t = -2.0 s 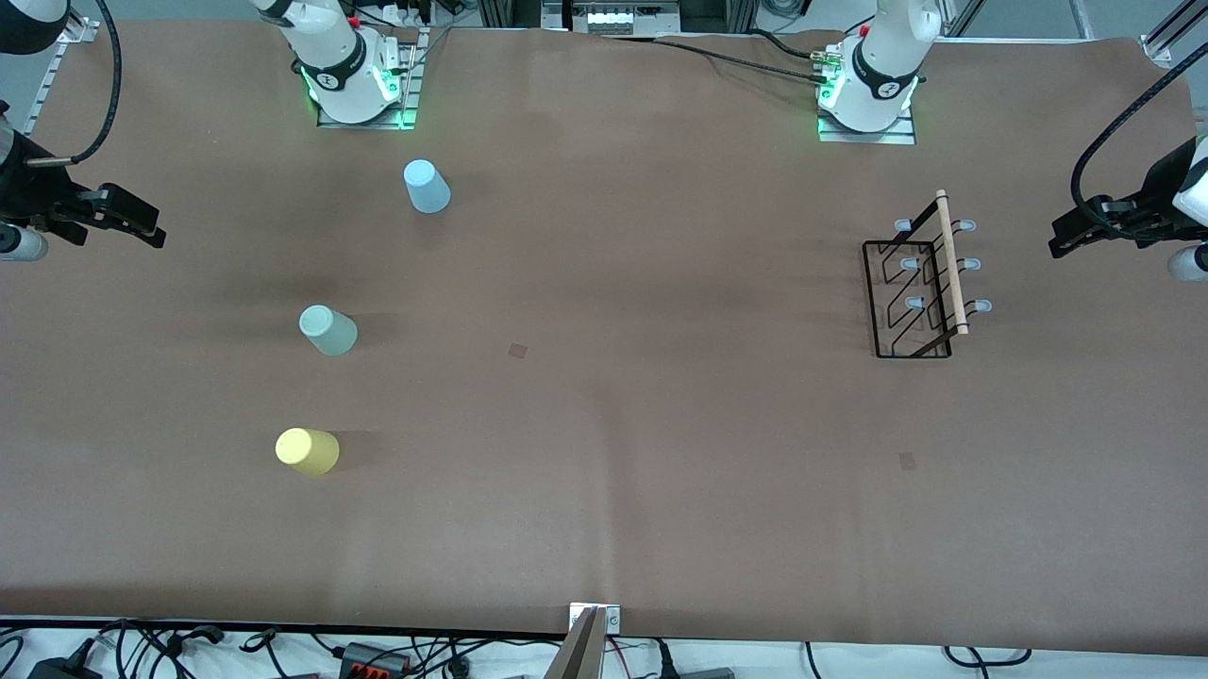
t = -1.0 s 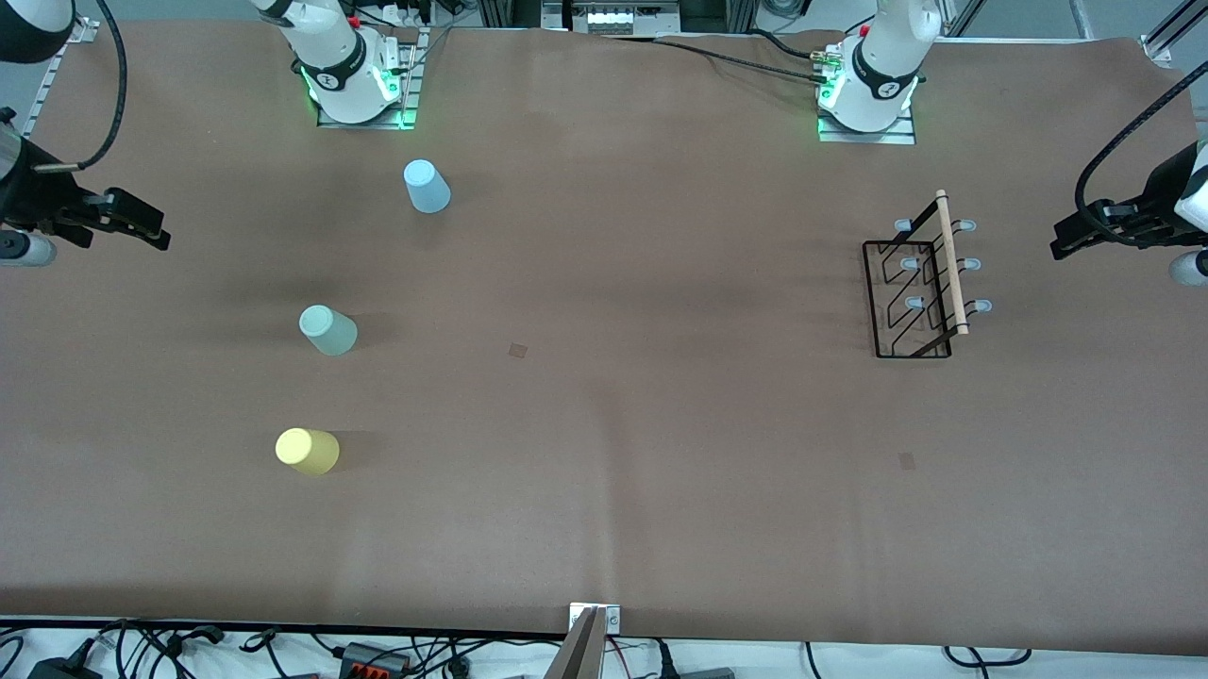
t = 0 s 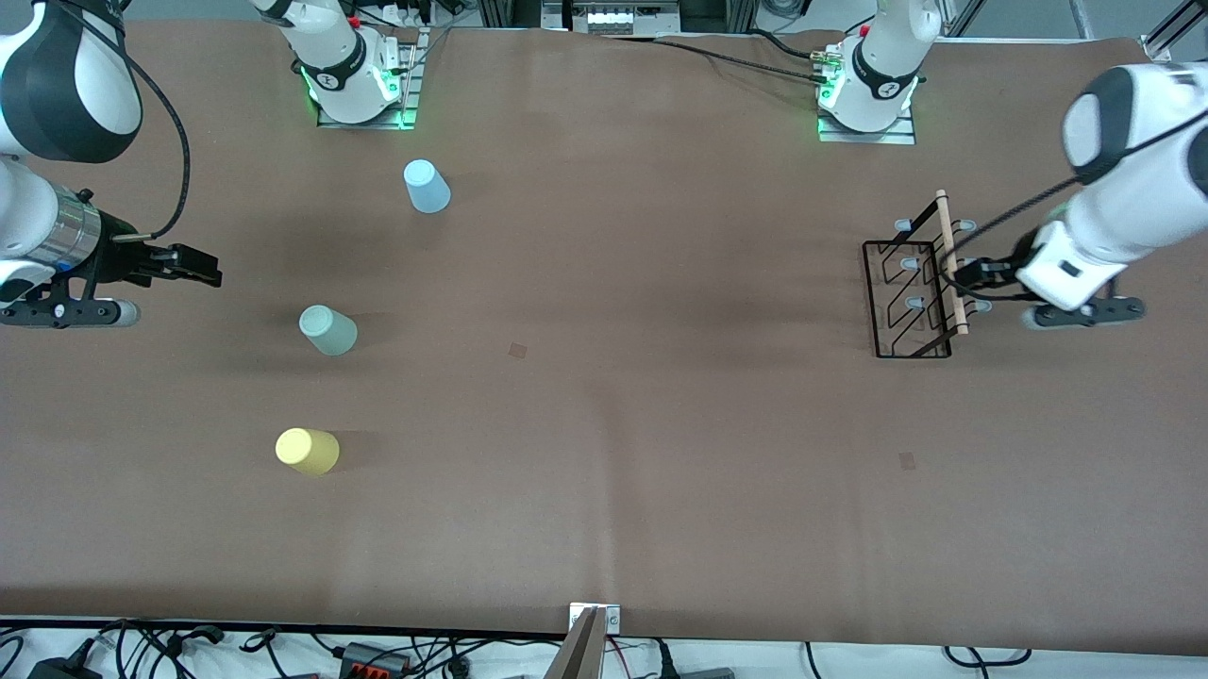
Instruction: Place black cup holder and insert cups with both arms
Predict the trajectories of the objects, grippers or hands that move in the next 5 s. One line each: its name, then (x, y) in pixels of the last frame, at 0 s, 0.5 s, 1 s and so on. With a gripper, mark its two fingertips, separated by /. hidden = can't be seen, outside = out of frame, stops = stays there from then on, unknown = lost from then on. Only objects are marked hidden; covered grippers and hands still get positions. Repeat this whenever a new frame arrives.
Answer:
black wire cup holder with wooden handle: (923, 281) (923, 281) (922, 281) (921, 281) (916, 280) (814, 256) (701, 245) (668, 255) (636, 265) (606, 275) (601, 274)
robot's left gripper: (963, 291)/(1024, 286) (924, 266)/(981, 263) (927, 261)/(967, 261) (937, 258)/(953, 258) (934, 257)/(944, 257) (835, 228)/(845, 229) (705, 208)/(715, 209) (624, 212)/(634, 213) (604, 239)/(613, 239) (596, 248)/(605, 248) (589, 250)/(607, 250)
robot's right gripper: (151, 281)/(215, 280) (151, 281)/(216, 281) (168, 296)/(231, 295) (215, 309)/(274, 306) (261, 321)/(316, 319) (280, 319)/(332, 318) (294, 321)/(344, 320) (296, 326)/(345, 326) (303, 326)/(337, 327) (274, 327)/(311, 327) (279, 333)/(318, 332)

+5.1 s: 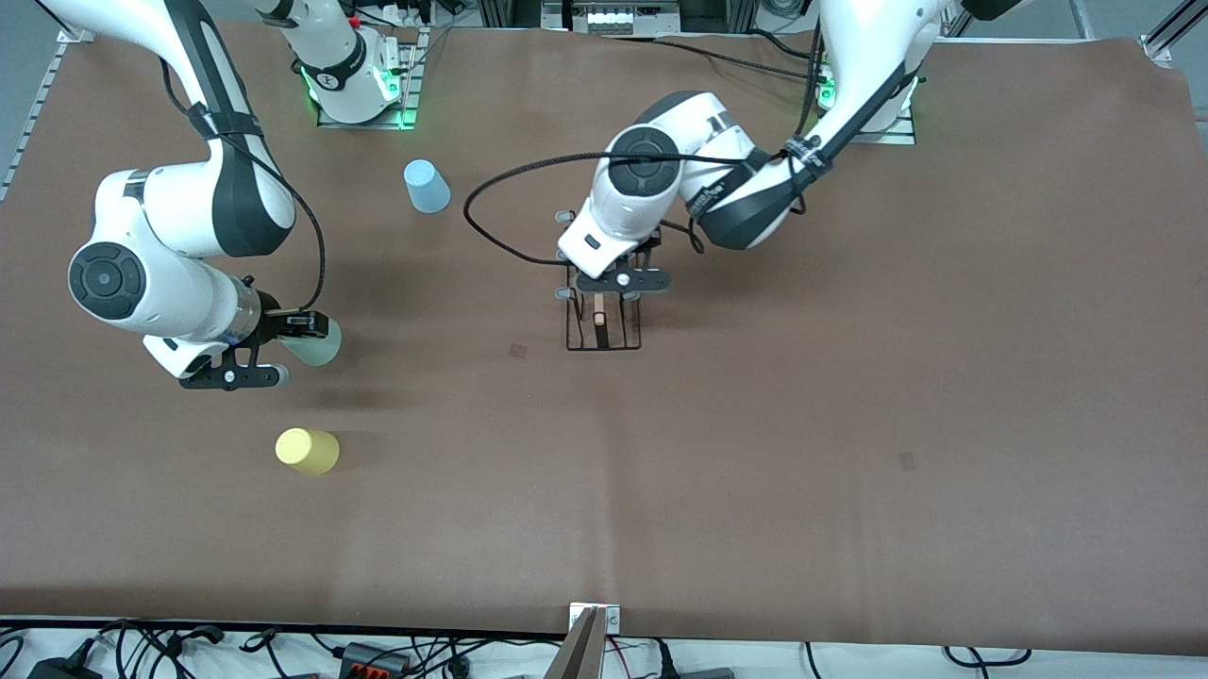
pale green cup: (311, 338) (337, 321) (463, 254) (537, 214) (557, 213) (565, 218) (569, 228) stops
robot's left gripper: (594, 252)/(615, 251) (667, 269)/(693, 266) (741, 304)/(800, 305) (902, 323)/(969, 334) (1022, 288)/(1103, 286) (1053, 260)/(1131, 253) (1061, 247)/(1138, 239) (1065, 248)/(1142, 240) (1065, 249)/(1142, 240) (1060, 248)/(1137, 240) (1055, 248)/(1132, 240)
robot's right gripper: (280, 333)/(318, 332) (308, 317)/(347, 314) (443, 250)/(483, 248) (507, 210)/(546, 207) (529, 204)/(566, 201) (536, 210)/(573, 205) (541, 215)/(578, 211) (546, 221)/(583, 217) (531, 221)/(585, 217) (420, 278)/(479, 287) (306, 393)/(359, 411)

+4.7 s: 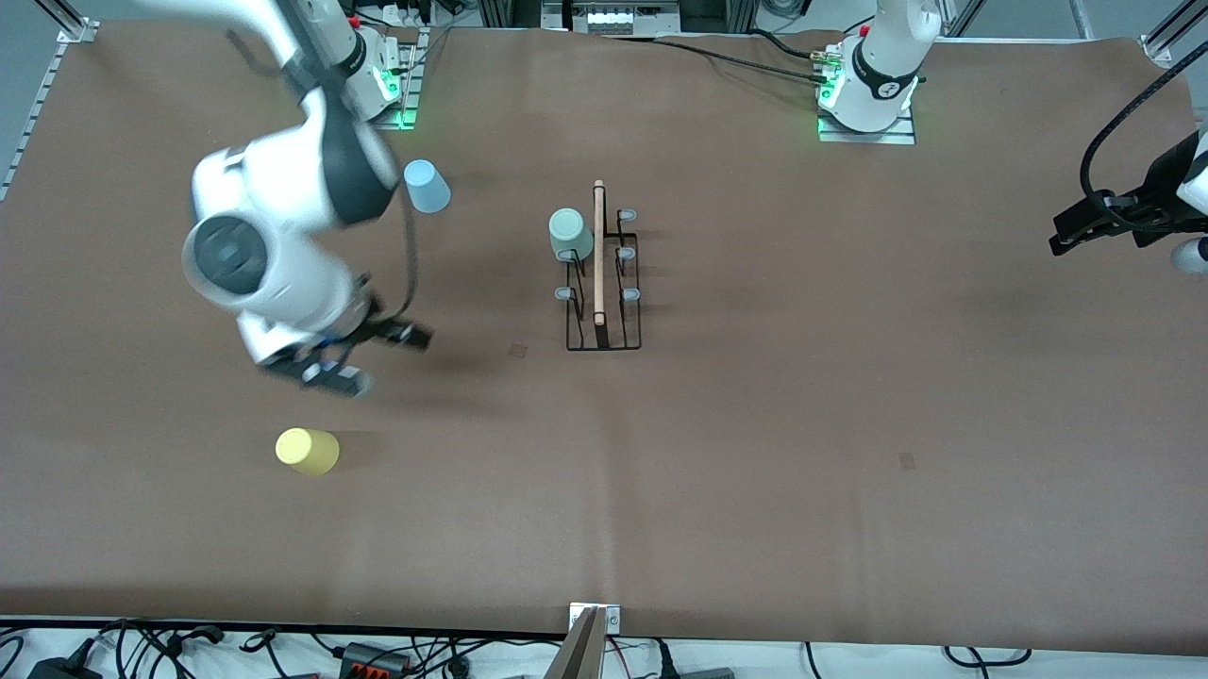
yellow cup: (308, 451) (308, 451) (308, 451) (308, 451) (308, 451) (308, 451) (306, 452) (315, 447) (383, 406) (477, 350) (552, 309)
robot's right gripper: (362, 326)/(418, 342) (285, 417)/(341, 430) (258, 445)/(312, 446) (268, 453)/(322, 451) (271, 452)/(324, 447) (268, 451)/(320, 444) (277, 449)/(321, 444) (286, 448)/(323, 443) (353, 400)/(395, 390) (458, 338)/(501, 331) (524, 296)/(565, 291)

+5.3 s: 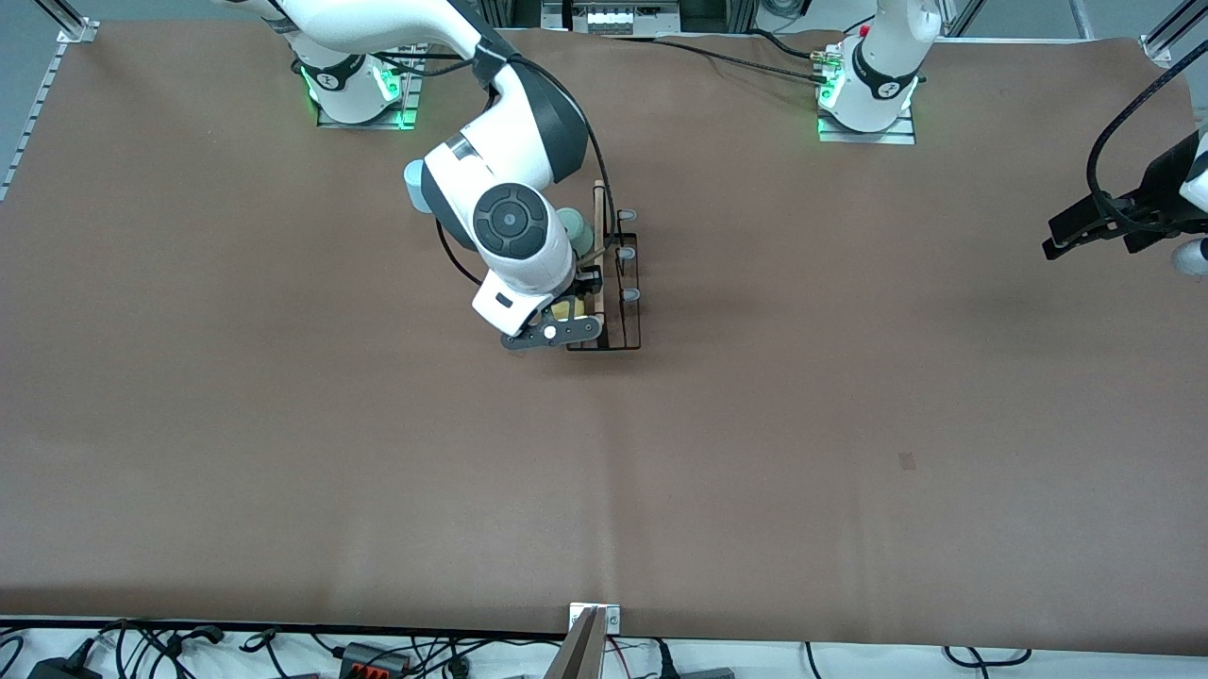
robot's right gripper: (536, 301)/(577, 295) (540, 305)/(579, 299) (546, 309)/(584, 303) (536, 310)/(590, 303) (523, 313)/(581, 308) (390, 363)/(452, 360) (250, 364)/(316, 367) (85, 341)/(156, 351) (43, 325)/(116, 329) (53, 295)/(127, 300) (67, 255)/(140, 259)

